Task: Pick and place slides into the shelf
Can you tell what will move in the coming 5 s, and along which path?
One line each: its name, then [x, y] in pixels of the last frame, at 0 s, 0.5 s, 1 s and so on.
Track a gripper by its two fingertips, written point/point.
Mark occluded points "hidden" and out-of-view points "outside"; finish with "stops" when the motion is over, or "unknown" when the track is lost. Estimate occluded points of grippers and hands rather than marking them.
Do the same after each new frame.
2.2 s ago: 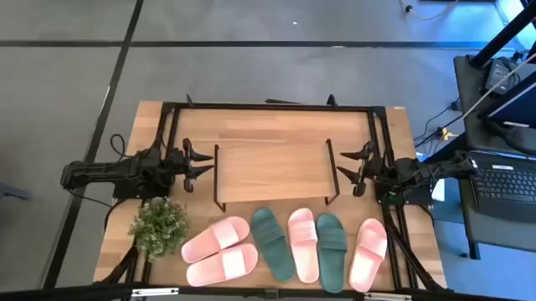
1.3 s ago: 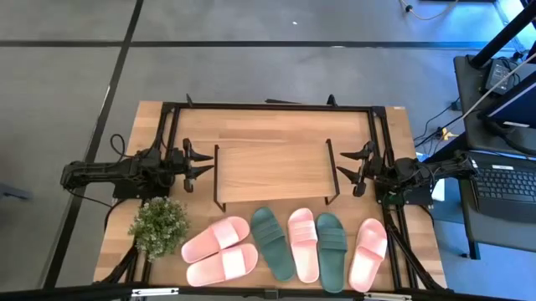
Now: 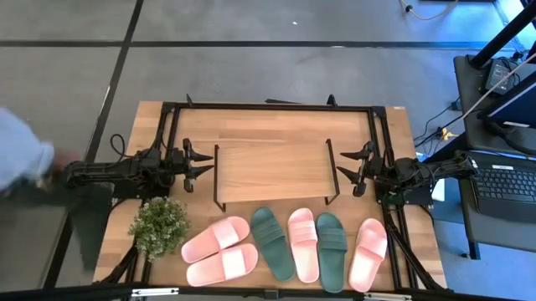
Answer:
robot's right gripper: [337, 166]/[340, 154] [337, 166]/[340, 154] [337, 166]/[340, 154] [337, 166]/[340, 154] [338, 166]/[341, 153] [346, 157]/[350, 145] [346, 164]/[349, 148] [319, 192]/[318, 176] [322, 234]/[322, 219] [337, 250]/[337, 237] [338, 256]/[338, 245]

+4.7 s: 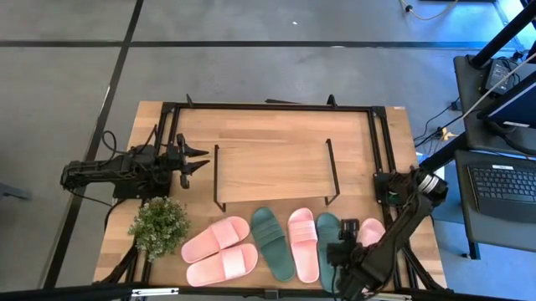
green slide: [332, 252] [332, 252] [331, 244] [331, 242] [327, 237] [328, 239] [329, 244] [317, 215] [305, 187] [296, 165] [297, 164]
robot's right gripper: [340, 248]/[340, 236] [336, 257]/[336, 246] [332, 246]/[333, 236] [333, 237]/[335, 231] [329, 231]/[330, 226] [329, 228]/[329, 228] [333, 245]/[333, 245] [303, 201]/[303, 201] [292, 151]/[292, 151] [300, 154]/[300, 154] [299, 157]/[301, 154]

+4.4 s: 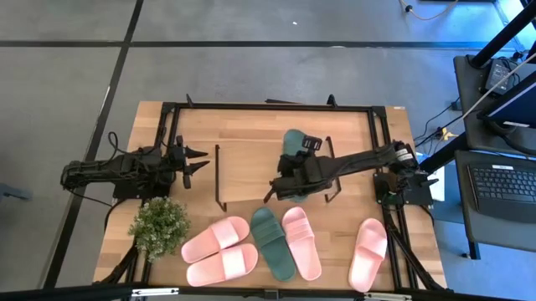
green slide: [272, 243] [272, 243] [272, 243] [272, 243] [272, 243] [272, 243] [272, 243] [272, 243] [272, 241] [272, 240] [276, 260]
robot's right gripper: [299, 154]/[299, 154] [300, 156]/[300, 154] [298, 161]/[301, 152] [297, 165]/[301, 152] [296, 190]/[299, 176] [293, 250]/[291, 234] [278, 255]/[275, 242] [274, 243]/[271, 231] [272, 234]/[270, 224] [272, 231]/[272, 231] [272, 248]/[272, 248]

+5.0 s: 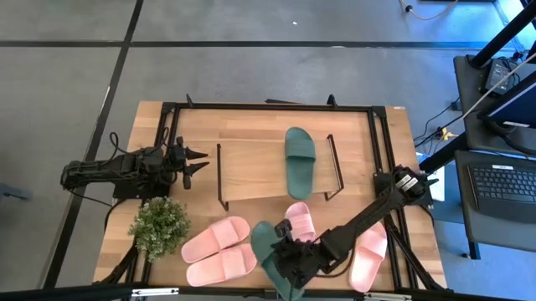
green slide: [276, 260] [274, 231] [271, 203] [269, 174] [268, 168] stops
robot's right gripper: [272, 248]/[272, 248] [265, 222]/[265, 221] [266, 162]/[266, 162] [271, 162]/[271, 162] [270, 156]/[270, 156] [276, 156]/[276, 156] [276, 154]/[276, 153] [273, 155]/[273, 154] [272, 156]/[272, 156] [271, 154]/[271, 153] [271, 154]/[272, 151]

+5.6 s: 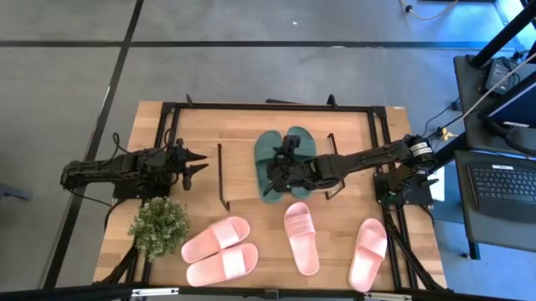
pink slide: [368, 254] [368, 254] [368, 254] [368, 254] [368, 254] [368, 254] [368, 254] [368, 254] [370, 252] [367, 252] [351, 252]
robot's right gripper: [271, 159]/[273, 149] [274, 166]/[275, 156] [297, 226]/[296, 214] [327, 257]/[328, 244] [350, 259]/[353, 247] [357, 266]/[361, 255] [369, 264]/[373, 255] [377, 254]/[381, 245] [378, 243]/[381, 237] [380, 241]/[380, 241] [356, 237]/[356, 237]

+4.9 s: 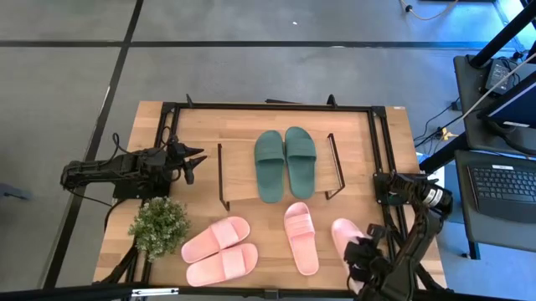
pink slide: [353, 254] [343, 242] [327, 236] [322, 225] [317, 220] stops
robot's right gripper: [358, 239]/[358, 239] [346, 226]/[346, 226] [331, 217]/[331, 217] [326, 206]/[326, 206] [318, 199]/[318, 199] [317, 203]/[319, 196] [318, 207]/[320, 199] [330, 238]/[330, 228] [329, 260]/[328, 250] [330, 261]/[328, 251] [329, 246]/[328, 237]

